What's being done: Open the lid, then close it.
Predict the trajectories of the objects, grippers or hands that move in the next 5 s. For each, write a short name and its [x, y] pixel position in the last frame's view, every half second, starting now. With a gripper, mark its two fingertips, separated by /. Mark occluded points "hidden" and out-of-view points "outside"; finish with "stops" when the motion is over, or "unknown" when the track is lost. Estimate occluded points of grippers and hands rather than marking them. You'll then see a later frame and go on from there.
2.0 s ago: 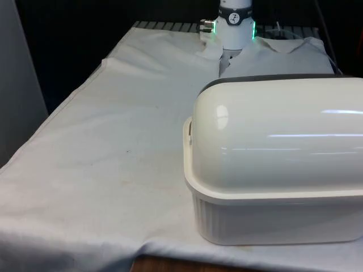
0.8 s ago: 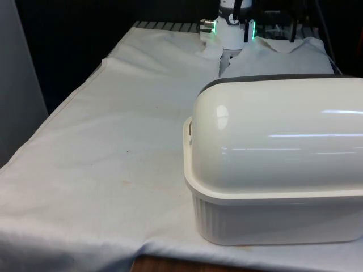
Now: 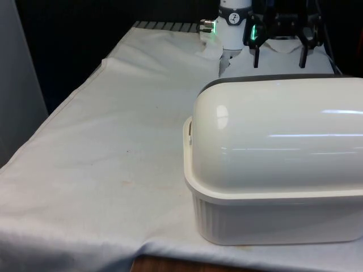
black robot gripper: [255, 67]/[301, 67] [247, 82]/[292, 81] [248, 96]/[280, 95] [257, 101]/[270, 101] [264, 104]/[268, 104] [265, 105]/[270, 105] [265, 105]/[270, 105] [267, 101]/[271, 101] [268, 89]/[273, 89] [270, 81]/[275, 81] [281, 76]/[286, 76]

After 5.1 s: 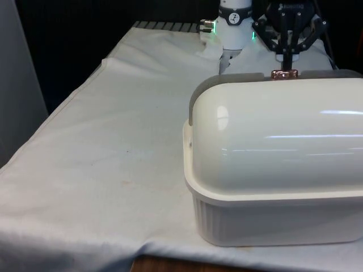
black robot gripper: [284, 75]/[289, 75] [294, 78]/[299, 78] [298, 77]/[303, 77] [304, 61]/[310, 61] [307, 28]/[314, 28] [309, 5]/[315, 5] outside [299, 6]/[305, 6] [293, 8]/[311, 8] outside outside

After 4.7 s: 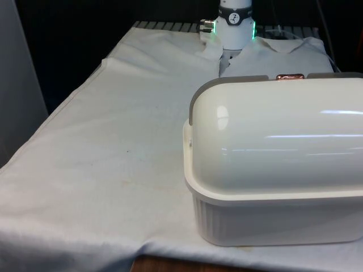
black robot gripper: outside outside [288, 23]/[335, 25] [306, 35]/[319, 36] [311, 49]/[317, 49] [309, 66]/[315, 66] [306, 72]/[311, 72] [303, 76]/[308, 76] [300, 80]/[305, 80] [298, 82]/[303, 82] [297, 80]/[302, 80]

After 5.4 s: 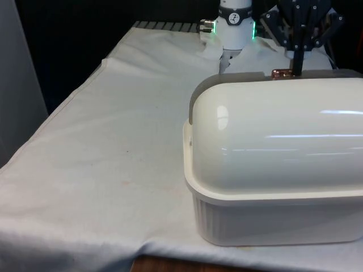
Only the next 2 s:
black robot gripper: [294, 76]/[299, 76] [288, 77]/[293, 77] [282, 78]/[288, 78] [279, 75]/[284, 75] [276, 72]/[281, 73]

